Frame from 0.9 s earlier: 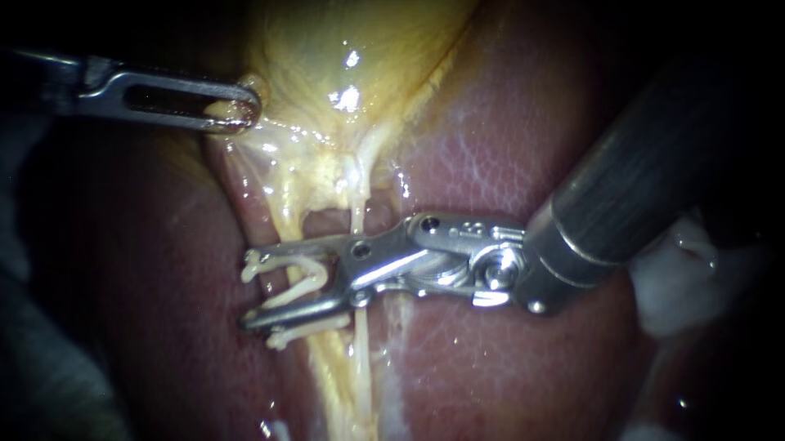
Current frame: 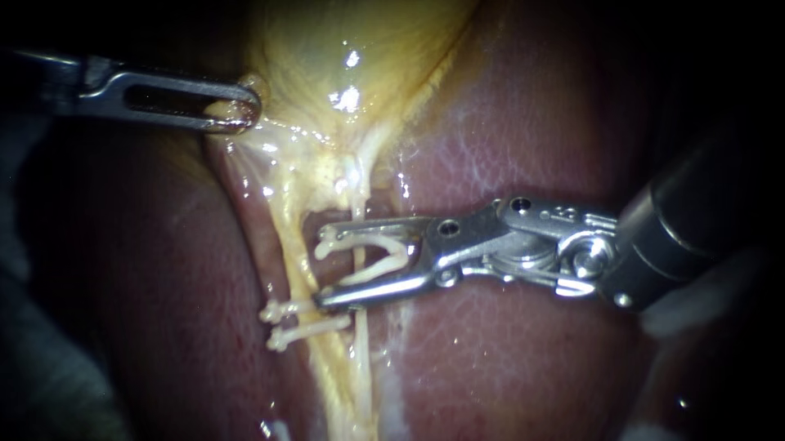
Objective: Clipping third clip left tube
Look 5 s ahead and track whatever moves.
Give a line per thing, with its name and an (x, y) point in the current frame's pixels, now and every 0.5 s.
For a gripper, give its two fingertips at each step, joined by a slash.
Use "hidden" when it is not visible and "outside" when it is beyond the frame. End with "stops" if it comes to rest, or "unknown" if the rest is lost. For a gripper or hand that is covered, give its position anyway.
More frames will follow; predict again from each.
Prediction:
white surgical clip: (365, 255) (341, 254) (316, 254) (292, 254) (298, 260) (308, 260) (319, 258) (313, 262) (287, 269) (281, 261) (286, 256)
right gripper: (321, 232)/(315, 299) (297, 233)/(293, 295) (272, 234)/(271, 291) (248, 235)/(249, 287) (255, 242)/(257, 293) (267, 244)/(268, 293) (282, 241)/(281, 289) (275, 247)/(275, 293) (245, 253)/(247, 299) (236, 244)/(241, 292) (239, 236)/(244, 286)

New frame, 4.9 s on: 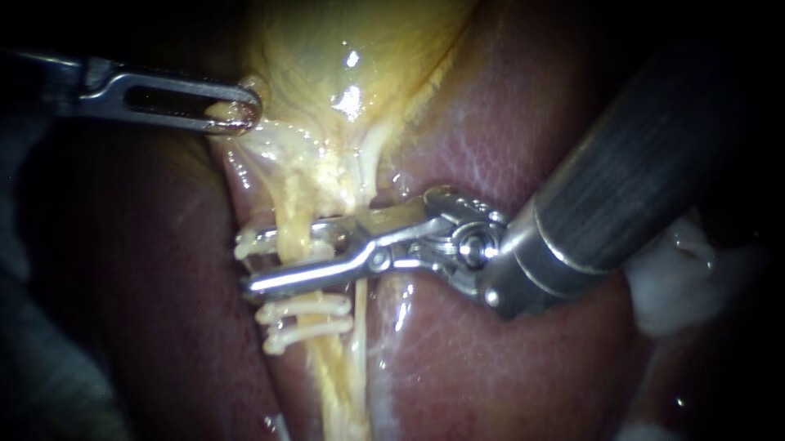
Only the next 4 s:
white surgical clip: (286, 256) (287, 255) (287, 260) (291, 282) (290, 278) (281, 250) (280, 253) (280, 257) (280, 260)
right gripper: (239, 236)/(244, 287) (240, 234)/(245, 284) (240, 240)/(247, 290) (245, 269)/(255, 314) (245, 266)/(255, 311) (239, 235)/(237, 268) (237, 239)/(236, 273) (236, 243)/(236, 277) (234, 246)/(235, 281)

